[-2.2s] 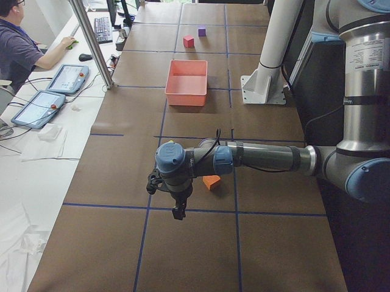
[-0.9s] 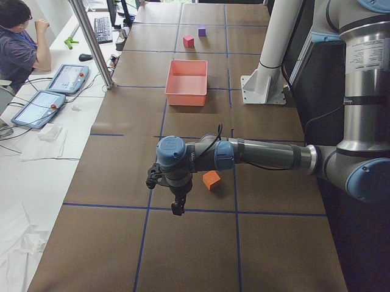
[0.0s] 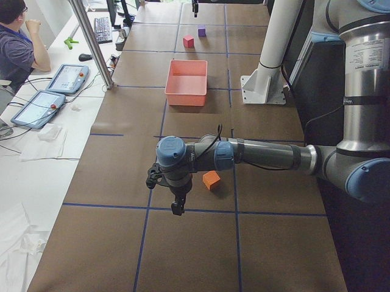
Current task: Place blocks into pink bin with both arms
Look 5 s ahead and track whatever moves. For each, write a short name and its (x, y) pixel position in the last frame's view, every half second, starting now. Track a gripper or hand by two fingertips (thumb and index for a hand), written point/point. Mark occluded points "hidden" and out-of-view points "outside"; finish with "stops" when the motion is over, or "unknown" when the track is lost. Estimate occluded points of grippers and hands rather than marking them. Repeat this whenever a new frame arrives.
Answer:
purple block: (202, 31) (202, 31) (202, 31) (200, 30) (198, 30) (196, 29) (194, 38) (193, 49) (190, 61) (187, 74) (187, 74)
person's right hand: (36, 22)/(40, 23) (25, 22)/(26, 22) (15, 22)/(13, 20) (11, 25)/(8, 22) (12, 28)/(8, 26) (13, 32)/(8, 30) stops
robot's left gripper: (182, 211)/(189, 190) (182, 212)/(189, 190) (183, 212)/(189, 191) (183, 213)/(189, 191) (183, 212)/(189, 191) (183, 212)/(189, 190) (183, 212)/(189, 190) (183, 212)/(189, 190) (180, 208)/(187, 187) (162, 196)/(174, 178) (156, 175)/(166, 159)
robot's right gripper: (198, 16)/(196, 11) (197, 24)/(196, 19) (202, 29)/(200, 23) (204, 32)/(202, 26) (203, 31)/(202, 28) (198, 30)/(197, 27) (192, 35)/(192, 31) (191, 51)/(193, 47) (192, 60)/(194, 53) (188, 55)/(190, 48) (181, 43)/(182, 35)

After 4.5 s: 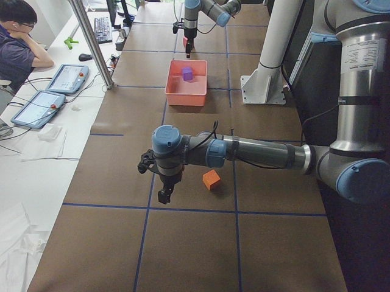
yellow block: hidden hidden hidden (172, 153) (172, 153) (173, 152) (171, 142) (168, 126) (174, 99) (181, 83) (186, 84)
robot's left gripper: (164, 198)/(175, 179) (156, 177)/(166, 161) (164, 163)/(175, 149) (165, 157)/(176, 145) (165, 155)/(176, 144) (167, 155)/(179, 144) (168, 149)/(176, 142) (165, 127)/(170, 120) (174, 99)/(175, 91) (186, 83)/(185, 75) (189, 83)/(188, 72)
robot's right gripper: (189, 56)/(191, 49) (182, 44)/(182, 37) (179, 28)/(177, 22) (182, 15)/(179, 9) (183, 14)/(180, 8) (183, 14)/(180, 8) (184, 14)/(180, 8) (184, 14)/(181, 8) (184, 14)/(181, 8) (184, 15)/(181, 9) (187, 21)/(183, 15)

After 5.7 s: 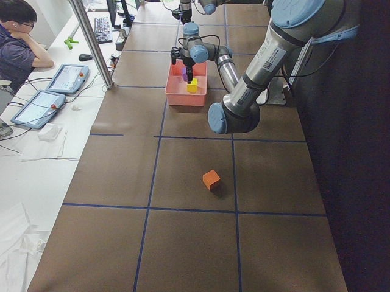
red block: hidden hidden hidden hidden hidden (184, 41) (194, 53) (202, 63) hidden hidden hidden
person's right hand: (14, 32)/(9, 30) (14, 32)/(9, 30) (13, 32)/(9, 30) (13, 31)/(9, 30) (13, 31)/(9, 29) (14, 31)/(9, 29) (14, 30)/(9, 28) (15, 29)/(10, 28) (18, 27)/(16, 26) (38, 32)/(38, 32) (57, 37)/(61, 38)
robot's left gripper: (189, 84)/(188, 73) (189, 84)/(188, 73) (189, 84)/(188, 73) (190, 83)/(188, 72) (190, 84)/(190, 73) (191, 92)/(195, 81) (185, 100)/(192, 89) (179, 109)/(189, 99) (178, 127)/(188, 116) (186, 149)/(198, 138) (193, 170)/(208, 161)
robot's right gripper: (193, 35)/(187, 30) (195, 41)/(189, 35) (196, 44)/(190, 38) (194, 44)/(190, 40) (189, 41)/(186, 37) (187, 44)/(186, 39) (195, 59)/(196, 54) (203, 68)/(204, 61) (197, 60)/(198, 52) (189, 47)/(188, 39) (190, 38)/(187, 31)

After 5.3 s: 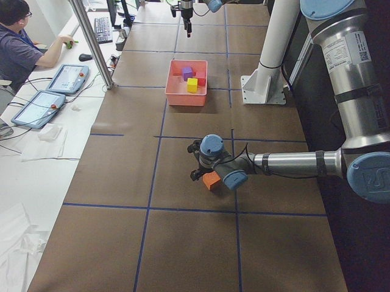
orange block: (211, 179) (211, 179) (212, 179) (213, 179) (214, 179) (210, 174) (204, 165) hidden hidden hidden (188, 94)
green plastic tool: (70, 43) (67, 37) (65, 35) (64, 37) (63, 39) (63, 40) (64, 40) (63, 38) stops
person's right hand: (69, 40)/(74, 42) (64, 33)/(69, 35) (62, 31)/(66, 33) (61, 32)/(65, 35) stops
robot's left gripper: (197, 178)/(212, 169) (202, 181)/(216, 170) (204, 184)/(217, 173) (206, 185)/(219, 173) (208, 184)/(221, 173) (206, 177)/(215, 170) (195, 161)/(203, 154) (181, 129)/(185, 120) (184, 92)/(185, 84) (187, 82)/(187, 70) (187, 94)/(190, 82)

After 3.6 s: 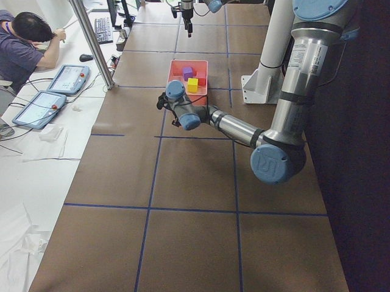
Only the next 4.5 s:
green plastic tool: (62, 38) (62, 38) (62, 38) (62, 38) (62, 38) (62, 39) (65, 40) (67, 40) (69, 41) (71, 42)
person's right hand: (60, 33)/(65, 38) (61, 33)/(65, 38) (61, 33)/(66, 38) (61, 33)/(66, 38) (61, 34)/(66, 39) (61, 35)/(67, 40) (65, 35)/(71, 40) (68, 36)/(75, 40) (70, 37)/(76, 40) (71, 38)/(78, 40)
robot's left gripper: (179, 121)/(183, 112) (185, 87)/(186, 79) (188, 83)/(188, 71) (185, 98)/(189, 86) (170, 128)/(180, 116) (161, 179)/(172, 162) (177, 217)/(184, 196) (183, 224)/(189, 201) (188, 227)/(194, 204) (188, 226)/(194, 204)
robot's right gripper: (191, 37)/(188, 30) (191, 37)/(188, 30) (191, 37)/(188, 30) (190, 33)/(186, 26) (191, 19)/(186, 13) (200, 4)/outside outside stops

